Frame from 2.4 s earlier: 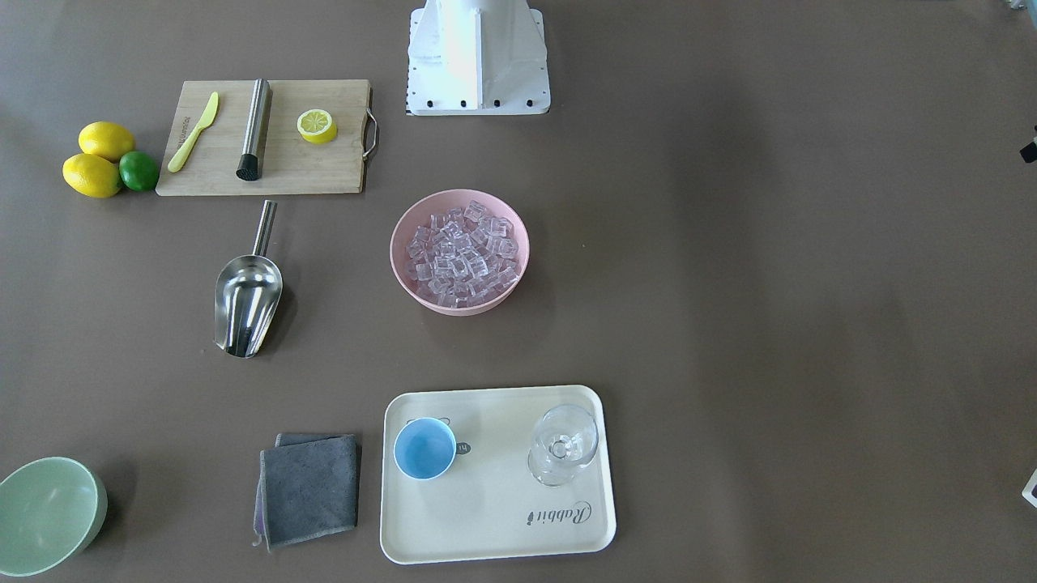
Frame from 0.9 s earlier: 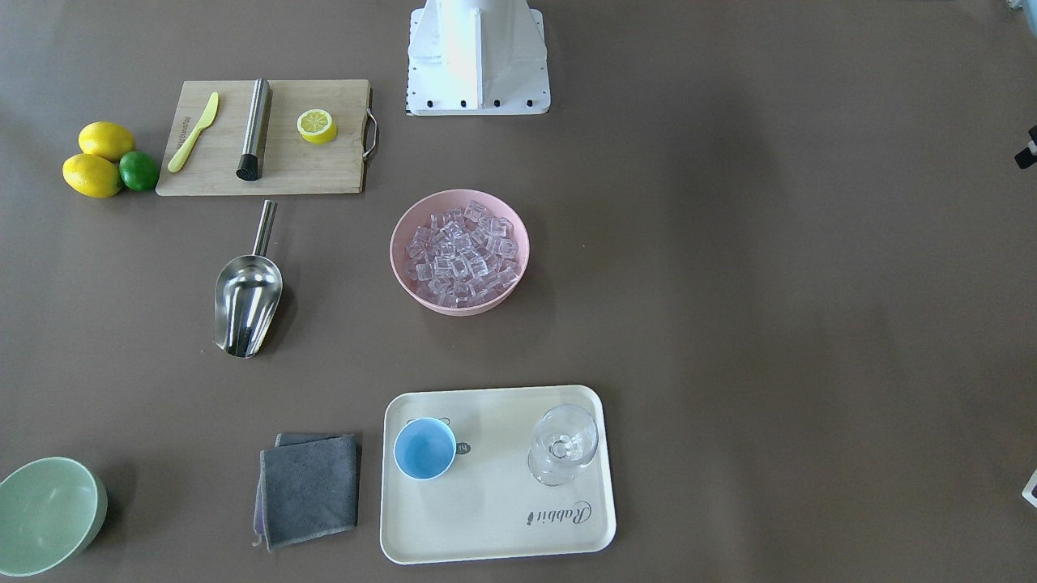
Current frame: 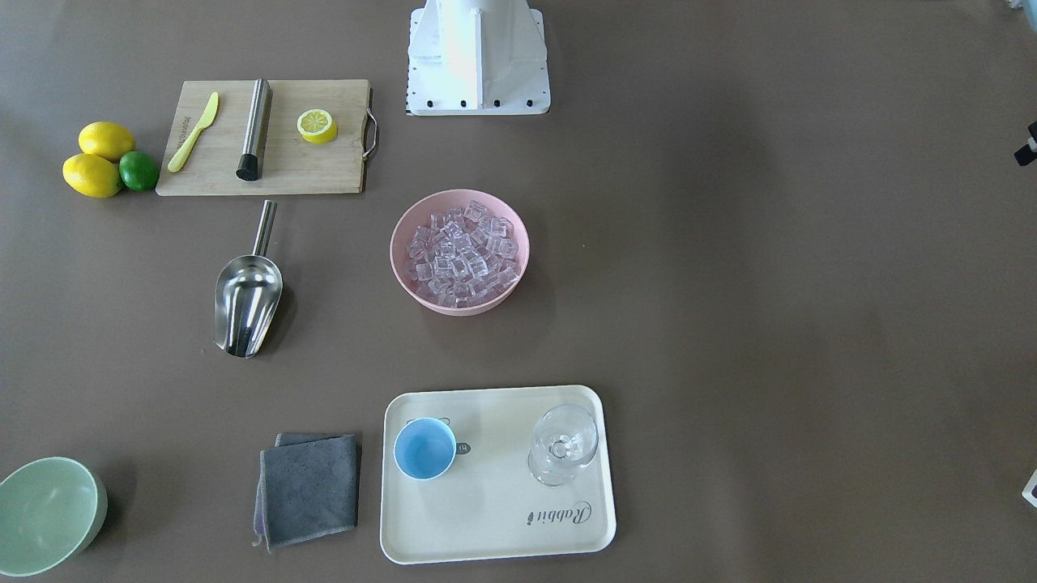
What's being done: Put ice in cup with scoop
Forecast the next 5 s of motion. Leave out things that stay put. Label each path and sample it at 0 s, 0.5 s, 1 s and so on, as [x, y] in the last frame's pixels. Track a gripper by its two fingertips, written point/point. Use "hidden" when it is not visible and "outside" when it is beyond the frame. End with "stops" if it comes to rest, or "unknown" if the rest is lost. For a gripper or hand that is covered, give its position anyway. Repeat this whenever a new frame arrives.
robot's left gripper: outside/[1021, 160] outside/[1020, 159] outside/[1020, 158] [1014, 178]/[953, 164] [922, 215]/[866, 180] [861, 248]/[817, 203] [820, 267]/[779, 214] [710, 258]/[682, 203] [653, 261]/[633, 210] [618, 255]/[606, 207] [598, 254]/[586, 208]
robot's right gripper: outside outside outside [116, 197]/[53, 191] [243, 198]/[184, 192] [281, 223]/[223, 218] [284, 231]/[230, 225] [291, 226]/[238, 220] [290, 225]/[242, 220] [290, 226]/[246, 221] [277, 226]/[263, 224]

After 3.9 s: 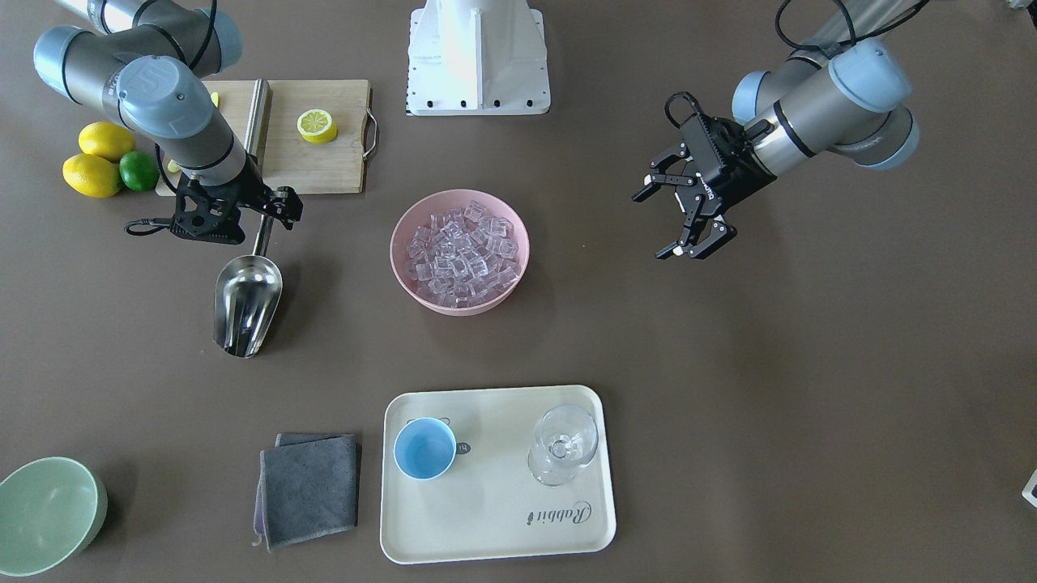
metal scoop: [250, 290] [248, 289] [246, 289] [244, 288] [229, 293] [176, 314] [168, 301] [166, 282] [165, 263] [245, 213] [334, 160]
robot's left gripper: [658, 258]/[636, 206] [625, 258]/[612, 210] [601, 253]/[590, 206] [589, 259]/[577, 213] [581, 271]/[569, 225] [575, 280]/[563, 234] [571, 290]/[558, 244] [566, 294]/[552, 248] [570, 298]/[554, 252] [559, 290]/[544, 245] [553, 284]/[540, 239]
robot's right gripper: [290, 225]/[241, 220] [290, 226]/[246, 221] [279, 226]/[260, 224] [276, 224]/[264, 222] [257, 224]/[244, 223] [178, 246]/[162, 250] [173, 221]/[158, 228] [156, 200]/[143, 209] [122, 191]/[107, 200] [202, 150]/[189, 161] [268, 109]/[258, 120]

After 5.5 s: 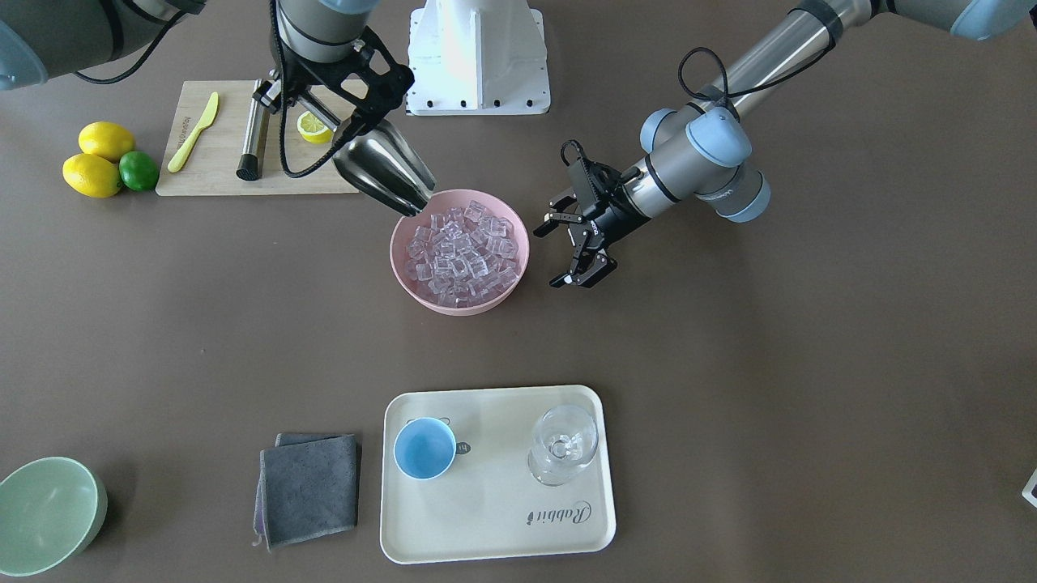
metal scoop: [371, 155] [376, 161] [381, 167] [387, 173] [395, 178] [399, 182] [404, 187] [412, 198] [423, 213] [431, 224] [435, 229]
clear ice cube: [468, 272] [468, 272] [468, 272] [468, 272] [468, 272] [468, 272] [468, 272] [471, 280] [474, 290] [476, 306] [474, 335]
small cluster of clear ice cubes: [459, 241] [459, 241] [459, 241] [459, 241] [459, 241] [459, 241] [459, 241] [466, 245] [475, 249] [483, 252] [487, 253]
robot's right gripper: [300, 88]/[290, 99] [306, 106]/[296, 117] [310, 112]/[300, 123] [320, 112]/[311, 123] [333, 119]/[324, 130] [334, 125]/[326, 135] [342, 130]/[334, 141] [351, 142]/[343, 153] [361, 164]/[353, 175] [365, 178]/[358, 189] [363, 190]/[357, 201]

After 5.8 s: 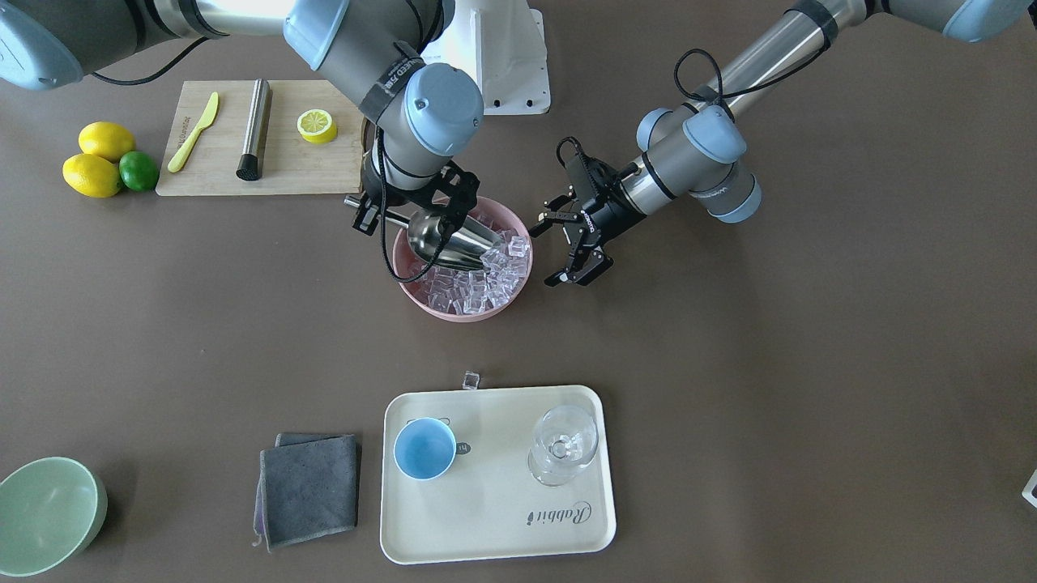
metal scoop: [441, 236] [442, 234] [444, 231] [447, 225] [448, 213] [450, 201] [448, 196] [430, 213] [379, 247] [328, 282] [319, 286]
small cluster of clear ice cubes: [494, 256] [492, 252] [489, 248] [486, 238] [485, 223] [484, 209] [468, 204] [423, 221] [377, 251] [331, 281] [322, 284]
robot's left gripper: [548, 285]/[533, 241] [548, 285]/[532, 240] [548, 285]/[532, 240] [549, 285]/[533, 241] [551, 286]/[535, 241] [563, 290]/[547, 244] [584, 286]/[565, 240] [633, 287]/[608, 241] [700, 304]/[666, 257] [827, 318]/[774, 276] [980, 278]/[914, 254]
robot's right gripper: [368, 206]/[363, 217] [369, 211]/[364, 222] [370, 216]/[366, 228] [369, 216]/[366, 227] [371, 208]/[368, 220] [379, 198]/[377, 210] [375, 198]/[372, 210] [364, 205]/[361, 218] [339, 205]/[328, 216] [320, 221]/[306, 226] [311, 220]/[297, 223]

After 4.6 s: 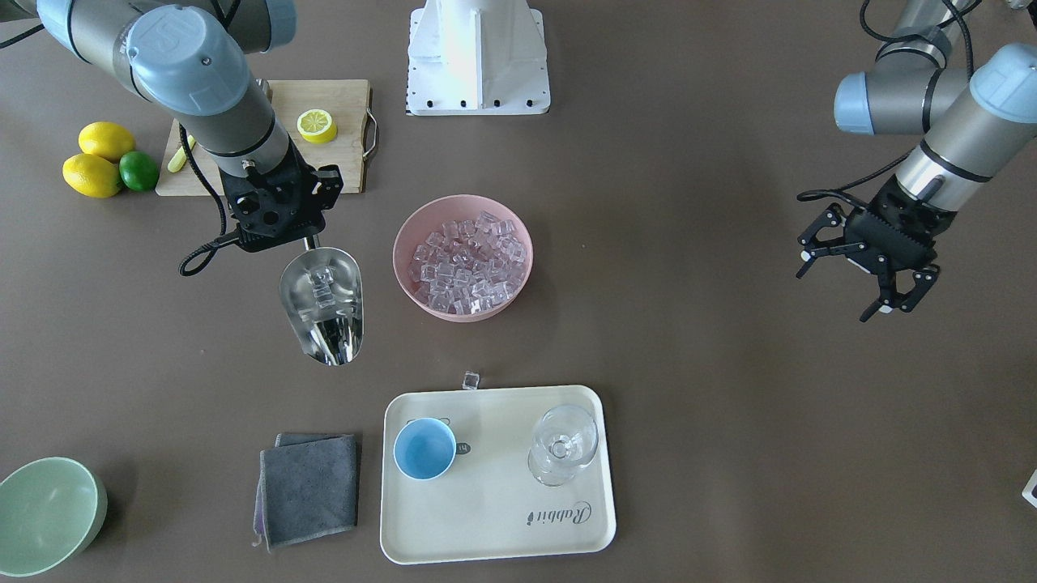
metal scoop: [319, 288] [318, 286] [321, 286] [354, 311] [387, 335] [412, 353] [423, 355] [427, 348] [429, 343] stops
small cluster of clear ice cubes: [322, 287] [322, 283] [324, 283] [357, 307] [390, 331] [416, 347] [427, 351] [430, 351] [430, 357] [427, 371] [424, 385]
robot's left gripper: [856, 317]/[799, 277] [1000, 268]/[934, 248] outside/[977, 227] [1019, 232]/[963, 226] [1002, 232]/[947, 226] stops
robot's right gripper: [318, 222]/[304, 227] [311, 219]/[296, 223] [323, 210]/[308, 213] [367, 218]/[353, 220] [411, 238]/[396, 239] [423, 260]/[407, 260] [440, 255]/[424, 254] [444, 249]/[429, 248] stops

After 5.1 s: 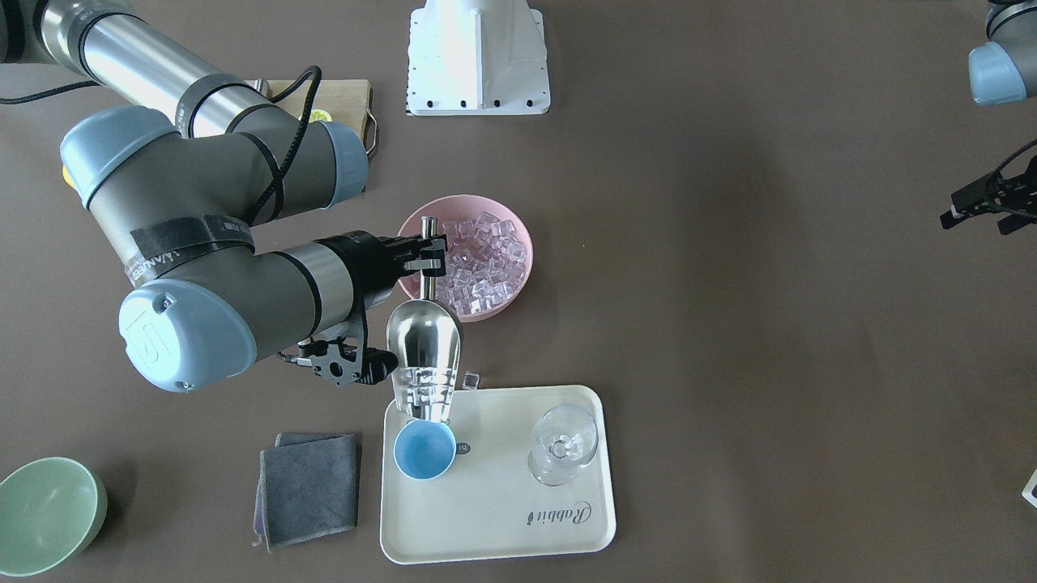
metal scoop: [425, 338] [423, 335] [419, 330] [393, 311] [330, 277] [272, 251] [247, 252] [239, 275] [233, 294] [242, 290] [248, 287]
small cluster of clear ice cubes: [423, 389] [425, 420] [426, 449] stops
robot's left gripper: [1000, 228]/[946, 223] [1001, 228]/[946, 223] [1001, 228]/[946, 223] [1001, 229]/[946, 224] [1001, 229]/[946, 224] [1001, 228]/[946, 223] [1001, 228]/[947, 223] [1009, 228]/[954, 224] [1034, 227]/[981, 226] outside/[1007, 227] outside/[1021, 225]
robot's right gripper: [444, 241]/[429, 241] [445, 234]/[431, 233] [440, 235]/[427, 234] [416, 216]/[403, 217] [347, 189]/[334, 191] [280, 164]/[267, 167] [255, 177]/[242, 179] [249, 213]/[236, 214] [257, 225]/[245, 225] [266, 222]/[254, 223] [272, 221]/[258, 222]

